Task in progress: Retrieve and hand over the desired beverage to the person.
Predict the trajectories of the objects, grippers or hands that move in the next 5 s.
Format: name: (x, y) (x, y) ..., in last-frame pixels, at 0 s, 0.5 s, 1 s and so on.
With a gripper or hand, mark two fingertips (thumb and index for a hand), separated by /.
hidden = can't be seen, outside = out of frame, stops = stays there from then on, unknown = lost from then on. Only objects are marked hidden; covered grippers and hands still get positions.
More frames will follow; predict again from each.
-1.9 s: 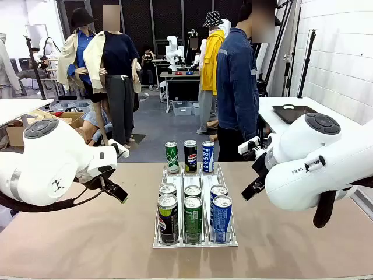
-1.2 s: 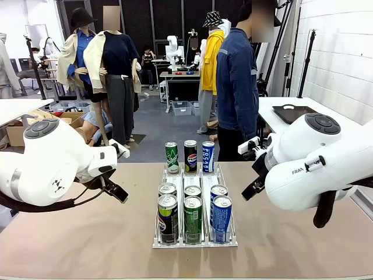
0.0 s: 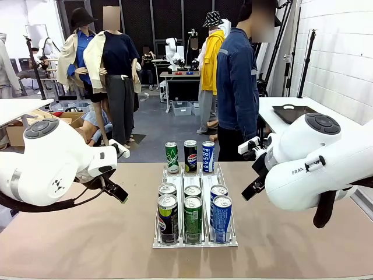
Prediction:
black tray: (299, 115) (299, 115) (299, 115) (299, 115) (301, 115) (300, 107) (284, 100) (254, 101) (221, 108) (202, 118) (197, 122)
hand on the left: outside outside (255, 148)/(251, 152) (282, 120)/(280, 126) (308, 116)/(309, 122) (308, 105)/(311, 114) (284, 94)/(287, 107) (237, 93)/(234, 108) (195, 97)/(189, 114) (173, 105)/(161, 120) (165, 110)/(153, 124)
hand on the right: outside outside outside outside outside (293, 89)/(291, 94) (290, 84)/(290, 91) (274, 86)/(275, 93) (244, 97)/(254, 105) (231, 103)/(240, 118) (222, 106)/(232, 121)
robot's left gripper: (124, 201)/(106, 189) (124, 201)/(106, 189) (115, 185)/(96, 177) (83, 142)/(71, 148) (52, 135)/(47, 147) (38, 138)/(37, 150) stops
robot's right gripper: (264, 184)/(246, 197) (264, 184)/(246, 197) (274, 169)/(254, 178) (300, 148)/(281, 147) (330, 130)/(323, 119) (343, 135)/(345, 123) stops

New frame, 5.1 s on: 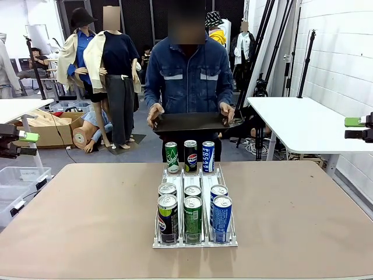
black tray: (196, 123) (193, 124) (191, 125) (192, 127) (192, 129) (193, 133) stops
black and lime Pepsi can: (191, 156) (191, 156) (191, 156) (191, 156) (191, 156) (191, 156) (190, 156) (190, 144) (188, 118) (188, 103) (188, 101)
hand on the left: (163, 111)/(152, 125) (160, 112)/(149, 127) (161, 115)/(150, 128) (164, 117)/(153, 130) (164, 118)/(154, 133) (190, 138)/(176, 150) (196, 148)/(182, 158) (197, 140)/(182, 150) (196, 115)/(181, 125) (196, 100)/(181, 110) (196, 98)/(181, 108)
hand on the right: (220, 106)/(230, 121) (218, 108)/(228, 122) (220, 110)/(230, 124) (222, 115)/(230, 128) (223, 121)/(230, 132) (225, 127)/(230, 136) (226, 129)/(231, 137) stops

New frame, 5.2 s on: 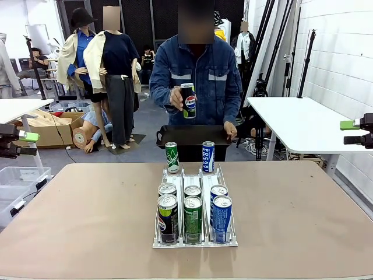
black tray: (194, 135) (194, 135) (193, 136) (193, 136) (193, 136) (194, 136) (191, 136) stops
black and lime Pepsi can: (188, 101) (188, 102) (190, 119) (191, 136) (191, 150) (191, 156) stops
hand on the left: (196, 99)/(181, 108) (196, 100)/(181, 109) (197, 116)/(182, 126) (198, 133)/(184, 143) (198, 146)/(184, 155) (198, 152)/(182, 160) (171, 136)/(160, 145) (159, 128)/(150, 139) (157, 128)/(147, 139) (158, 127)/(148, 138) (160, 127)/(150, 138)
hand on the right: (227, 130)/(232, 138) (226, 131)/(231, 138) (226, 131)/(231, 138) (226, 131)/(231, 139) (227, 131)/(232, 139) (227, 131)/(233, 139) (224, 131)/(229, 139) (221, 130)/(226, 138) (219, 129)/(224, 137) (220, 128)/(225, 136) (222, 128)/(227, 136)

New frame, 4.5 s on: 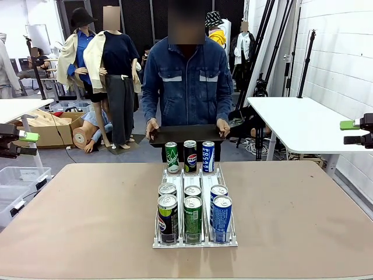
robot's left gripper: (38, 139)/(36, 151) (43, 139)/(41, 151) (90, 134)/(81, 145) (138, 147)/(119, 153) (164, 162)/(140, 163) (170, 171)/(143, 170) (177, 187)/(150, 184) (178, 194)/(151, 190) (183, 199)/(155, 195) (181, 201)/(154, 197) (181, 204)/(153, 200)

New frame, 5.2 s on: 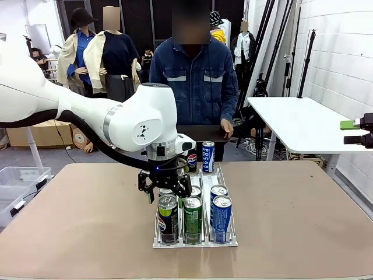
black and lime Pepsi can: (168, 219) (168, 219) (167, 219) (167, 219) (167, 219) (167, 214) (156, 196) (140, 175) (122, 167) (96, 165) (74, 165)
black Pepsi can: (168, 205) (168, 205) (168, 205) (168, 205) (168, 205) (168, 205) (168, 212) (167, 219) stops
robot's left gripper: (181, 206)/(153, 201) (182, 207)/(154, 202) (179, 208)/(157, 205) (178, 210)/(159, 206) (178, 210)/(159, 206) (178, 208)/(160, 204) (170, 185)/(151, 181) (153, 161)/(133, 158) (135, 154)/(115, 152) (109, 151)/(89, 151) (84, 153)/(64, 152)

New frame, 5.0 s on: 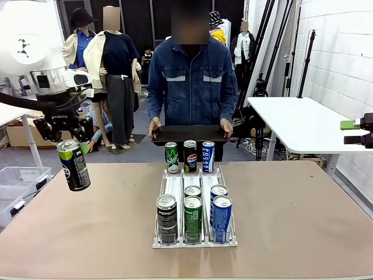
black tray: (191, 134) (191, 134) (192, 134) (193, 124) (192, 125) (191, 136) (190, 149) (191, 151) (191, 153) (191, 154) (192, 156)
black and lime Pepsi can: (74, 165) (74, 167) (74, 167) (74, 167) (74, 167) (74, 167) (74, 167) (86, 153) (107, 124) (131, 116) (153, 121)
hand on the left: (160, 125)/(151, 138) (161, 125)/(152, 137) (162, 124)/(153, 136) (164, 113)/(153, 125) (158, 113)/(144, 126) (152, 124)/(137, 138) (147, 137)/(131, 152) (147, 138)/(132, 153) (140, 139)/(132, 155) (138, 143)/(132, 157) (139, 144)/(132, 159)
hand on the right: (224, 128)/(228, 137) (225, 128)/(229, 137) (226, 127)/(231, 136) (230, 116)/(235, 127) (233, 115)/(240, 127) (237, 126)/(245, 137) (241, 139)/(249, 149) (243, 140)/(250, 150) (243, 142)/(250, 152) (244, 143)/(250, 154) (245, 146)/(251, 156)
robot's left gripper: (84, 153)/(64, 152) (84, 154)/(65, 154) (84, 154)/(65, 154) (84, 154)/(65, 154) (84, 154)/(65, 154) (84, 154)/(65, 154) (84, 155)/(65, 154) (95, 140)/(76, 141) (114, 113)/(96, 113) (139, 104)/(123, 103) (163, 110)/(146, 110)

